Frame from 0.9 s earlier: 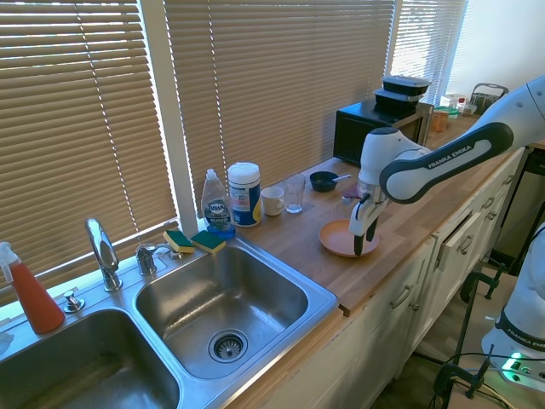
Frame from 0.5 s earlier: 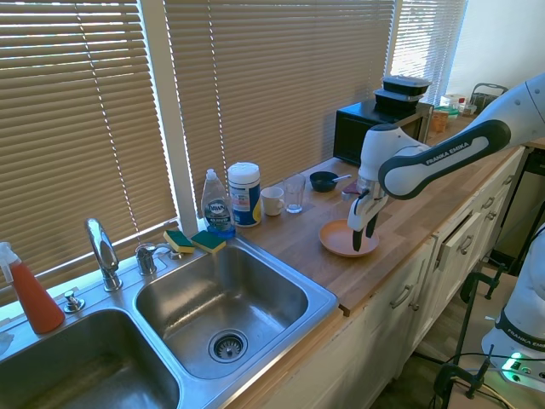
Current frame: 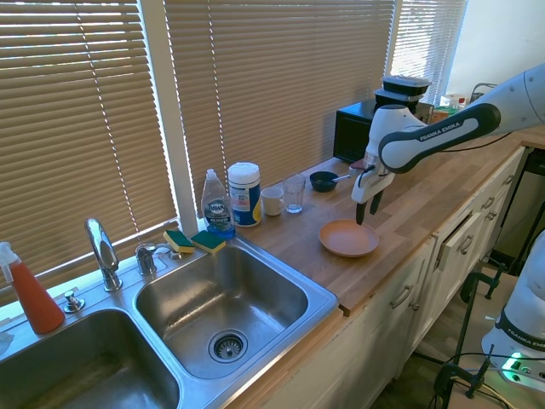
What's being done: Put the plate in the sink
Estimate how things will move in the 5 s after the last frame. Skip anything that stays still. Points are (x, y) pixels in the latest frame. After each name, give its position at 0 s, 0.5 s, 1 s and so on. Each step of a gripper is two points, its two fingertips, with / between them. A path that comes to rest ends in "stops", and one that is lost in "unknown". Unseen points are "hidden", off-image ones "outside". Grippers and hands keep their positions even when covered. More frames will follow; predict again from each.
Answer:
orange plate: (348, 238) (348, 238) (348, 238) (348, 238) (348, 238) (347, 241) (345, 243) (342, 242) (331, 235) (316, 234) (276, 251)
gripper: (371, 215)/(359, 225) (364, 212)/(354, 221) (353, 220)/(346, 229) (355, 224)/(351, 232) (354, 227)/(350, 235) (349, 231)/(348, 236) (346, 233)/(345, 234) (346, 233)/(346, 233) (340, 224)/(340, 224) (328, 221)/(328, 221) (285, 232)/(285, 232)

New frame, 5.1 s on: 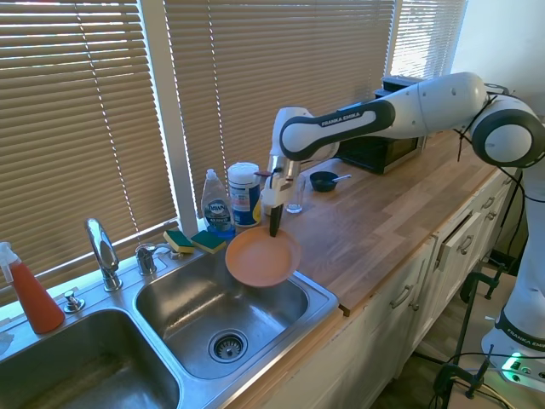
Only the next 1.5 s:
orange plate: (263, 256) (235, 302) (234, 324) (233, 336)
gripper: (272, 238)/(272, 238) (241, 278)/(241, 278) (241, 303)/(241, 303) (240, 304)/(238, 306)

